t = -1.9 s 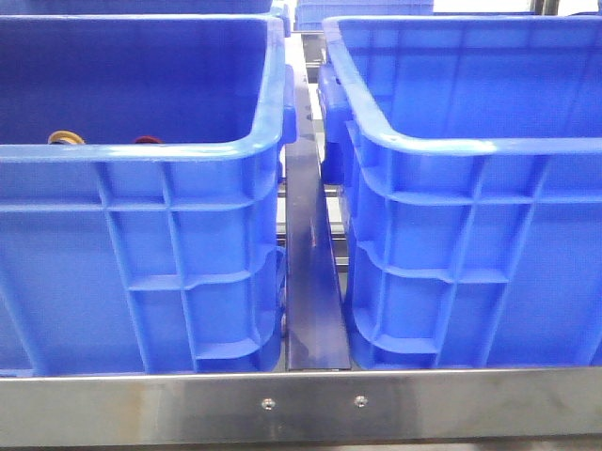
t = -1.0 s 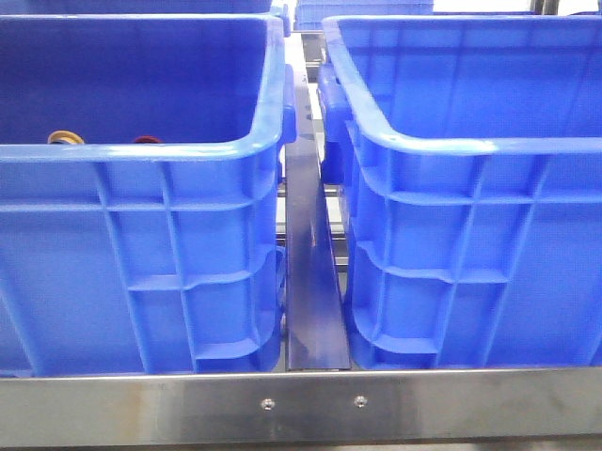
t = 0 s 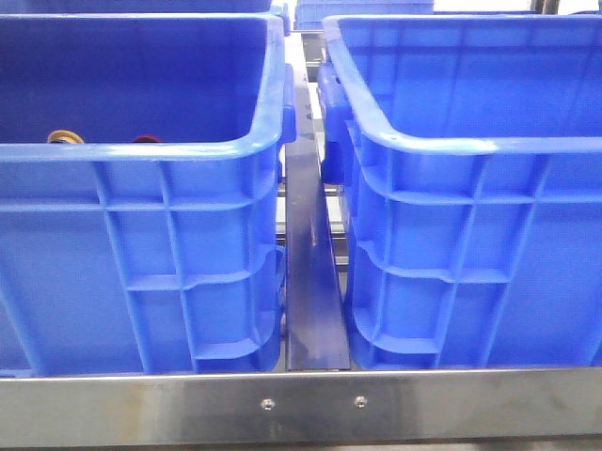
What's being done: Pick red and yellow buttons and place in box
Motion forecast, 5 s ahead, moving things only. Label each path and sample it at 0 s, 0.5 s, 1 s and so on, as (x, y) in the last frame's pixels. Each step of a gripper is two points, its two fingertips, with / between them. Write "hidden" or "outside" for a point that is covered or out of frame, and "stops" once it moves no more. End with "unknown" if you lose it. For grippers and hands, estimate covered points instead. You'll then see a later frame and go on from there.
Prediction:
yellow push button: (62, 152) (62, 152) (62, 152) (50, 110) (38, 68) (25, 26) (157, 4) (264, 7) stops
left gripper: outside (0, 148)/(55, 143) (17, 171)/(69, 169) (15, 122)/(60, 117) (13, 72)/(51, 66) (11, 23)/(42, 14) outside outside outside outside outside

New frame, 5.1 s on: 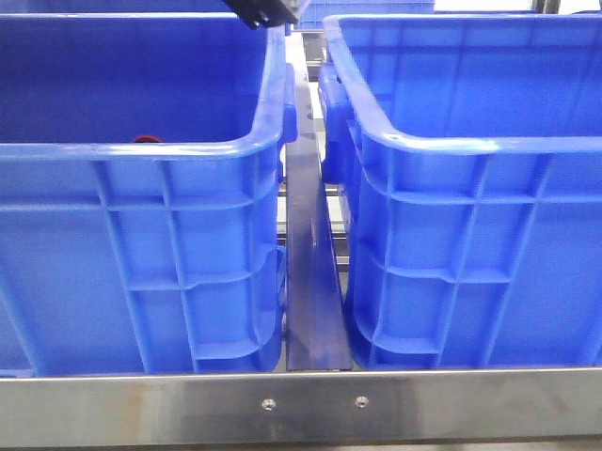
yellow push button: (265, 7) (265, 7) (267, 6) (273, 4) (274, 4) (272, 6) (420, 7) (460, 52) (499, 97) (491, 118) (484, 135)
right gripper: outside outside outside outside outside outside outside outside (480, 68)/(510, 80) (468, 94)/(496, 105) (458, 116)/(485, 126)

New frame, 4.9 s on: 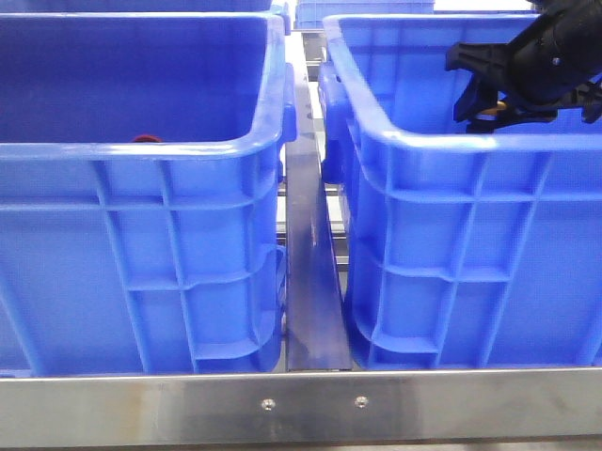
red push button: (141, 157) (141, 157) (141, 157) (141, 157) (141, 157) (141, 157) (141, 157) (141, 157) hidden (141, 157) (137, 125)
left gripper: outside outside outside outside outside outside (56, 112)/(119, 106) (75, 158)/(136, 154) (96, 169)/(153, 165) (110, 174)/(149, 171) (115, 136)/(146, 135)

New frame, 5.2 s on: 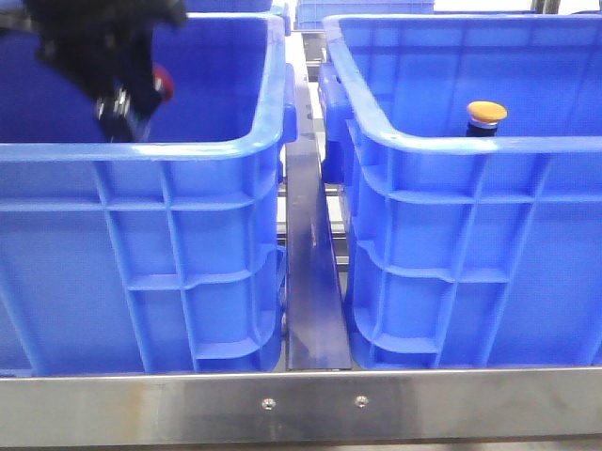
red push button: (134, 103) (180, 7) (302, 6) (308, 7) (308, 7) (308, 7) (311, 5) (389, 4) (521, 19) (560, 61) (588, 100)

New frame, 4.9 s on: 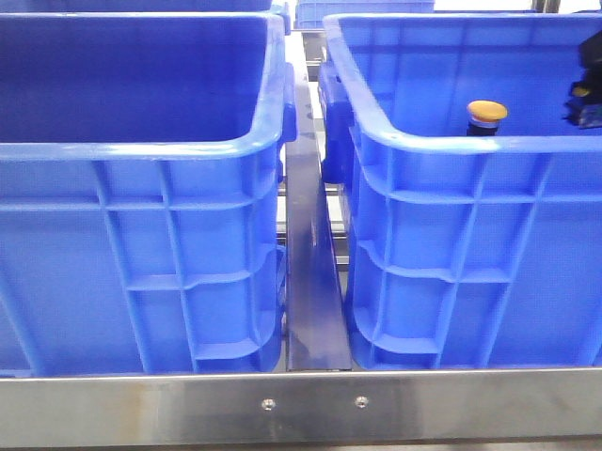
red push button: (591, 95) (576, 120) (573, 133) stops
right gripper: (582, 54)/(599, 71) (560, 92)/(578, 103) (556, 110)/(576, 119) outside outside outside outside outside outside outside outside

